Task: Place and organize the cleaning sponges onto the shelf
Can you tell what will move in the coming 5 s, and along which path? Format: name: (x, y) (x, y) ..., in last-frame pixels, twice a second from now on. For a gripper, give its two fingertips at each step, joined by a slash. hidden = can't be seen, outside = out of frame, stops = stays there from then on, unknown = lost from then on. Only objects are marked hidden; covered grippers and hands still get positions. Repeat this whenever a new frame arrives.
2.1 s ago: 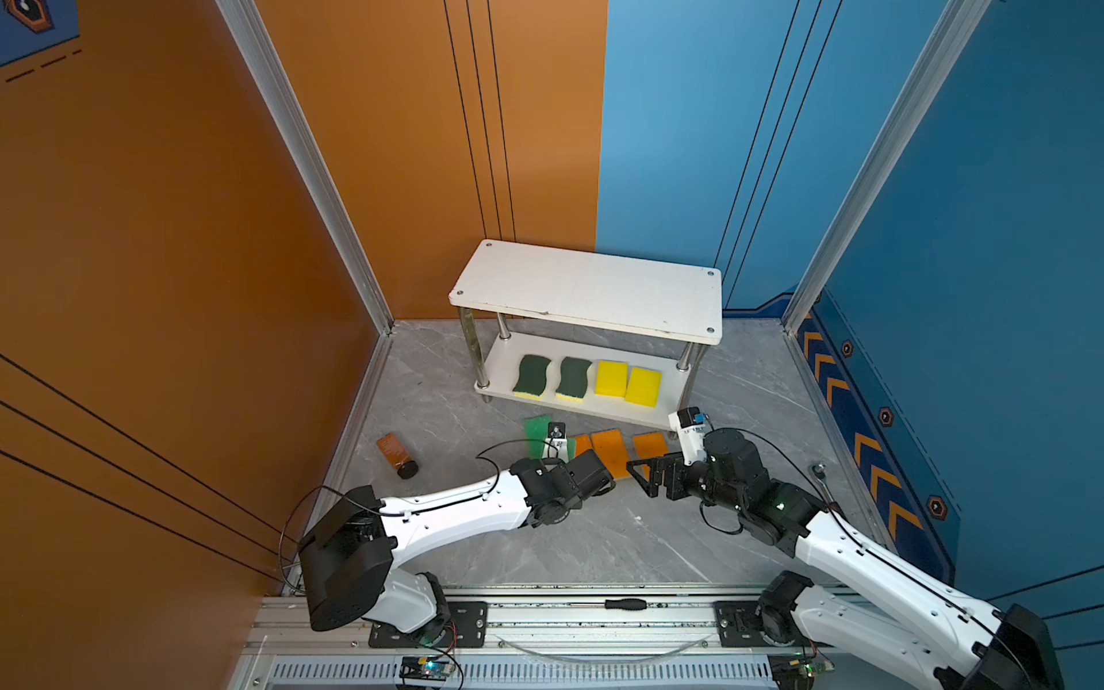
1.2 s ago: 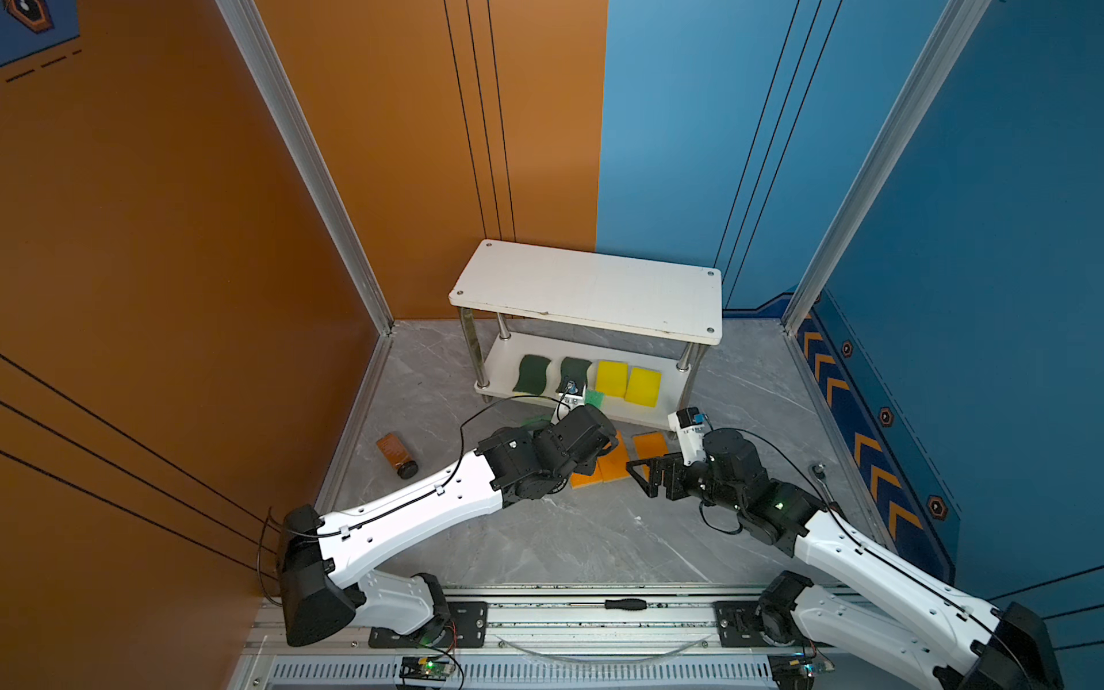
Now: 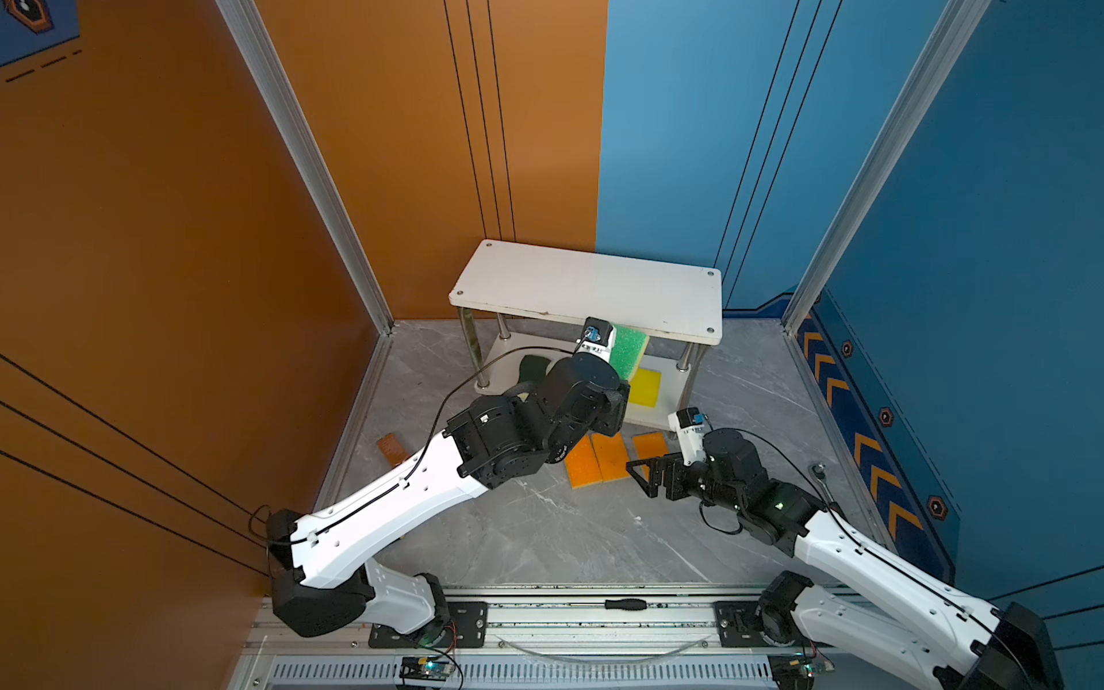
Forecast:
green and yellow sponge: (626, 352) (650, 324) (675, 299) (684, 278) (687, 273) (683, 275) (690, 279) stops
robot's left gripper: (592, 375)/(626, 386) (616, 347)/(650, 359) (640, 324)/(675, 337) (646, 299)/(681, 310) (652, 293)/(686, 303) (650, 293)/(684, 300) (660, 299)/(693, 307) stops

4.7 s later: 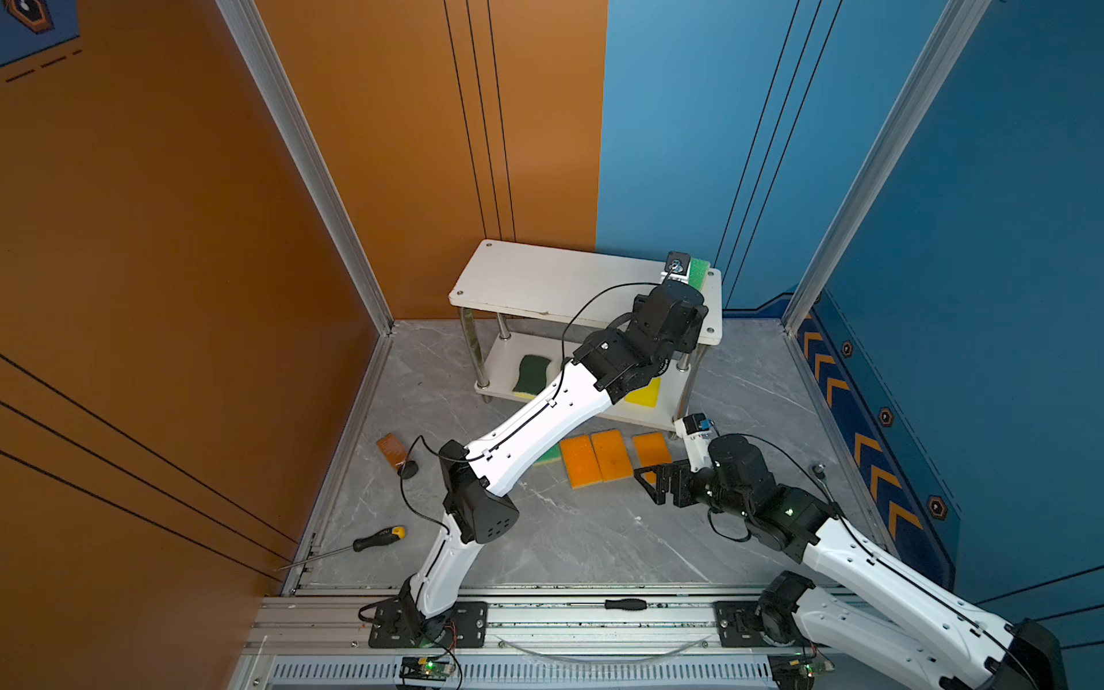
robot's left gripper: (657, 300)/(692, 308) (657, 302)/(692, 310) (654, 301)/(693, 310) (655, 303)/(694, 312) (653, 303)/(697, 313) (651, 295)/(702, 306) (648, 300)/(703, 317) (605, 331)/(659, 349) (544, 375)/(596, 383) (510, 426)/(556, 422) (509, 446)/(553, 439)

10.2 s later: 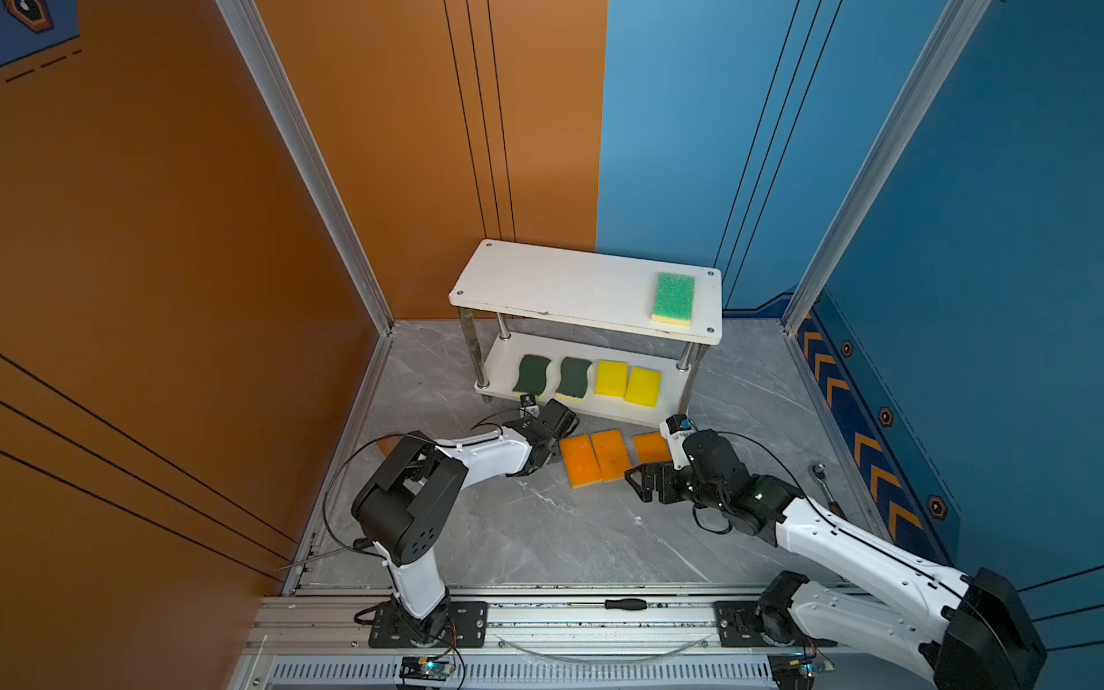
green and yellow sponge: hidden hidden hidden hidden (559, 400) (568, 379) (576, 359) (587, 332) (602, 305) (612, 279) (628, 273)
robot's left gripper: (524, 451)/(547, 447) (530, 448)/(549, 445) (529, 444)/(547, 442) (527, 442)/(547, 439) (539, 422)/(561, 421) (546, 404)/(569, 404) (555, 386)/(580, 388) (559, 358)/(586, 361) (574, 331)/(601, 334) (586, 306)/(613, 307) (602, 298)/(629, 297)

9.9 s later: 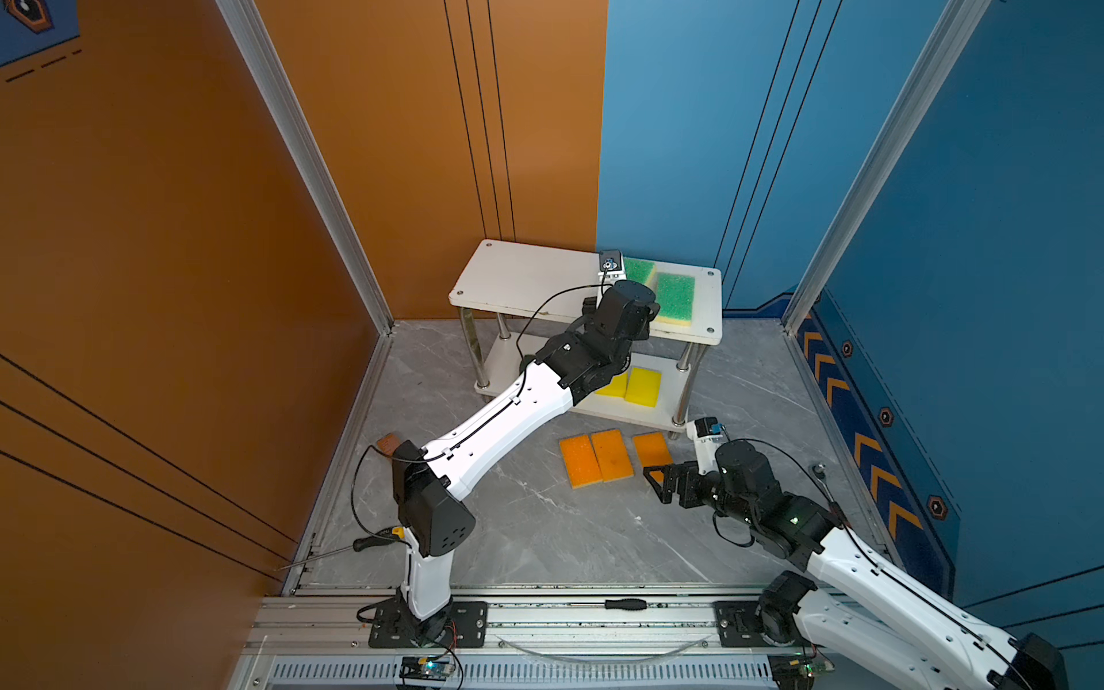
robot's left gripper: (605, 298)/(636, 296) (601, 297)/(636, 295) (601, 297)/(636, 295) (604, 299)/(643, 296) (602, 298)/(636, 296) (597, 299)/(637, 297) (586, 302)/(634, 299) (581, 305)/(632, 301) (565, 307)/(613, 297) (583, 314)/(624, 301) (609, 314)/(647, 299)

